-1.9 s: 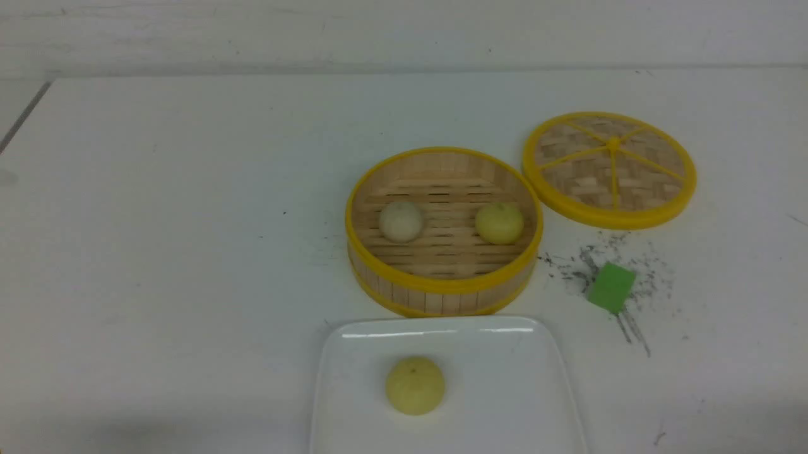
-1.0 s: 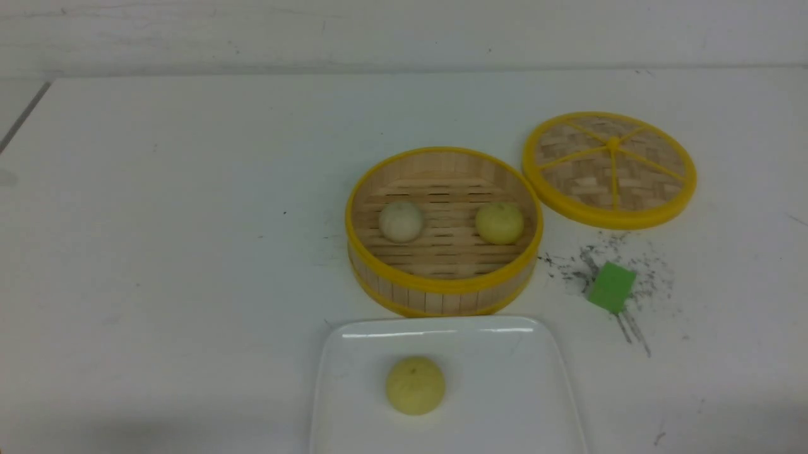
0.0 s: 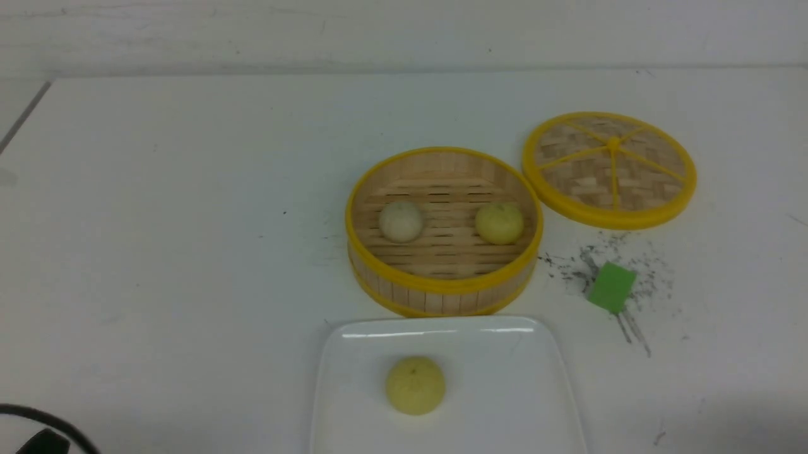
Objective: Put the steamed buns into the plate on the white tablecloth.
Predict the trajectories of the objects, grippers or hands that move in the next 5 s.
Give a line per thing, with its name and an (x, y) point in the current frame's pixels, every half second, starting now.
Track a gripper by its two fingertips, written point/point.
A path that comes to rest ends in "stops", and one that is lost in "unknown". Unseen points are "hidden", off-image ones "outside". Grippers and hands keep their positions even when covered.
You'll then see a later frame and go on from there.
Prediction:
yellow steamed bun: (499, 222) (499, 222) (499, 222) (499, 222) (499, 223) (502, 224) (509, 268) (520, 378) (500, 429) (495, 435) (495, 435)
robot's left gripper: outside/(41, 447) outside/(61, 437) (45, 383)/(46, 382) outside outside outside outside outside (161, 427)/(169, 424) (180, 257)/(190, 254) (357, 232)/(372, 230)
robot's right gripper: outside outside outside (632, 295)/(633, 295) (527, 225)/(551, 214) (475, 225)/(510, 207) (509, 195)/(511, 194) (533, 349)/(541, 343) (473, 424)/(509, 388) (654, 305)/(658, 299) outside

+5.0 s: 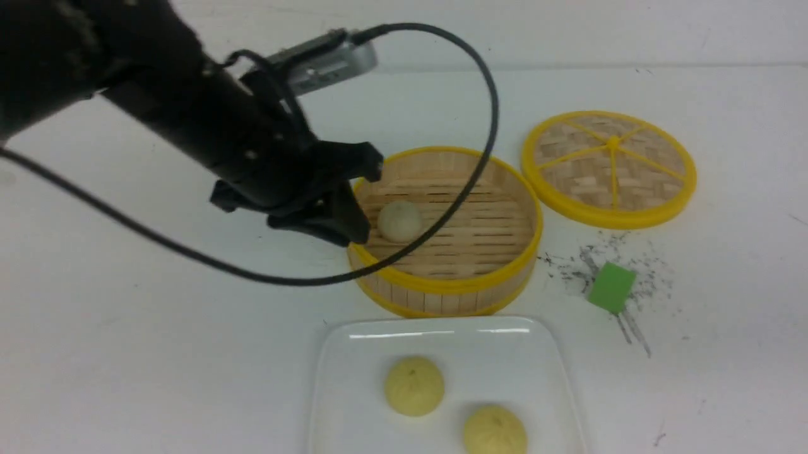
white steamed bun: (400, 221) (400, 221) (400, 221) (359, 111) (305, 321) (343, 417) (374, 433) (368, 450) stops
robot's left gripper: (347, 235)/(360, 233) (392, 189)/(431, 194) (386, 211)/(410, 215) (368, 120)/(372, 120) (301, 293)/(306, 293) (344, 412)/(366, 411) (358, 399)/(404, 404) (356, 388)/(408, 395) (368, 390)/(396, 393) (373, 389)/(373, 389) (372, 388)/(372, 389)

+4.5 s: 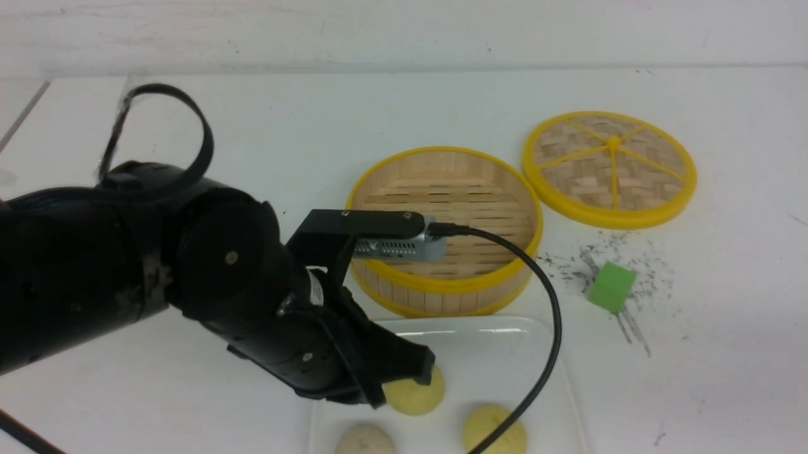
robot's left gripper: (373, 389)/(373, 389) (372, 388)/(372, 388) (368, 354)/(368, 354) (341, 301)/(342, 301) (140, 292)/(141, 293) (63, 422)/(65, 422) (154, 387)/(156, 387) (146, 399)/(150, 399) (116, 406)/(121, 405) outside outside

